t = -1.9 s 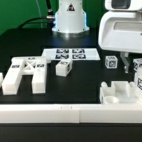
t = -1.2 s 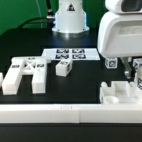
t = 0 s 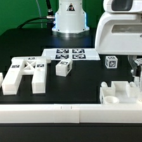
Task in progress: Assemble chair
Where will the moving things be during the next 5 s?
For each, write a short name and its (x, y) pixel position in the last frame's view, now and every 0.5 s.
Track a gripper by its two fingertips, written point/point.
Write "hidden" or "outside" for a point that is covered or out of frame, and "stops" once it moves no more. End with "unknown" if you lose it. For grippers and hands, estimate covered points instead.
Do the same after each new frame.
gripper: (141, 76)/outside (141, 75)/outside outside outside (135, 72)/outside (132, 74)/outside (136, 76)/outside (141, 78)/outside outside outside (141, 76)/outside

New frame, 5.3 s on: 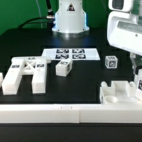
gripper: outside outside (137, 72)/outside (133, 74)/outside (134, 77)/outside (134, 79)/outside (141, 78)/outside (141, 77)/outside outside outside (135, 73)/outside

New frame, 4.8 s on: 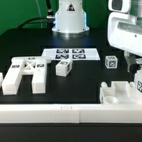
gripper: (138, 74)/outside (133, 74)/outside (132, 77)/outside (133, 79)/outside (140, 79)/outside (137, 77)/outside (141, 76)/outside outside (136, 72)/outside (132, 74)/outside (130, 77)/outside

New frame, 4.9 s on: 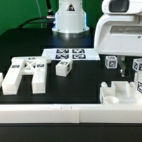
white chair seat: (123, 97) (123, 97) (123, 97) (121, 97) (119, 97) (121, 97) (122, 97) stops
gripper: (130, 76)/outside (130, 79)/outside (131, 80)/outside (137, 79)/outside (134, 77)/outside (139, 76)/outside (141, 75)/outside (133, 73)/outside (131, 75)/outside (132, 77)/outside (134, 80)/outside

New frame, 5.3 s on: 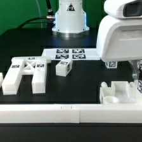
white chair leg: (141, 88) (139, 87) (136, 87) (134, 87) stops
white chair seat: (123, 97) (120, 95) (118, 95) (116, 95) stops
gripper: (138, 79)/outside (137, 77)/outside (128, 76)/outside (123, 66)/outside (114, 53)/outside (114, 53)/outside (81, 45)/(107, 46) (75, 46)/(101, 47) (50, 51)/(74, 54) (46, 51)/(70, 52) (42, 51)/(66, 51)

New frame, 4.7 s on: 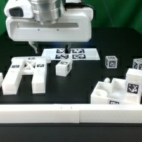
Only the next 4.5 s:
gripper: (42, 52)/(66, 52) (43, 51)/(66, 51) (43, 53)/(66, 53) (46, 52)/(69, 55) (46, 53)/(68, 55) (46, 53)/(68, 55) (49, 56)/(71, 59) (49, 57)/(70, 60) (49, 61)/(70, 64) (49, 62)/(71, 66)

